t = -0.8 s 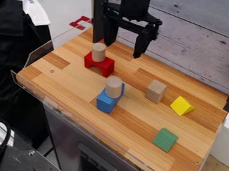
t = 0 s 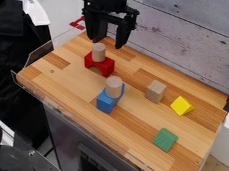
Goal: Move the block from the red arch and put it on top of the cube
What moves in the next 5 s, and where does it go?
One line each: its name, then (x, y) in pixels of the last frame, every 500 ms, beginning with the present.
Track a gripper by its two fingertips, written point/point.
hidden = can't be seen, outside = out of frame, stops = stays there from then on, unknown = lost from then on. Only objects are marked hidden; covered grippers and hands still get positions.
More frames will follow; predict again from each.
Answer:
wooden cylinder: (99, 52) (99, 52) (99, 52) (99, 52) (99, 52) (100, 52) (108, 50) (121, 50) (156, 62) (166, 74) (165, 79)
black gripper: (91, 39)/(118, 48) (86, 41)/(111, 49) (83, 45)/(107, 51) (83, 49)/(106, 54) (85, 51)/(106, 56) (89, 53)/(105, 56) (97, 50)/(113, 54) (110, 49)/(126, 54) (144, 60)/(160, 67) (154, 72)/(170, 79) (153, 76)/(169, 84)

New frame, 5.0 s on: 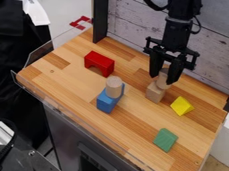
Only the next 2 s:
wooden cylinder: (165, 79) (157, 81) (153, 82) stops
black gripper: (153, 76)/(169, 84) (144, 79)/(160, 86) (139, 77)/(161, 86) (130, 57)/(156, 66) (124, 45)/(153, 55)

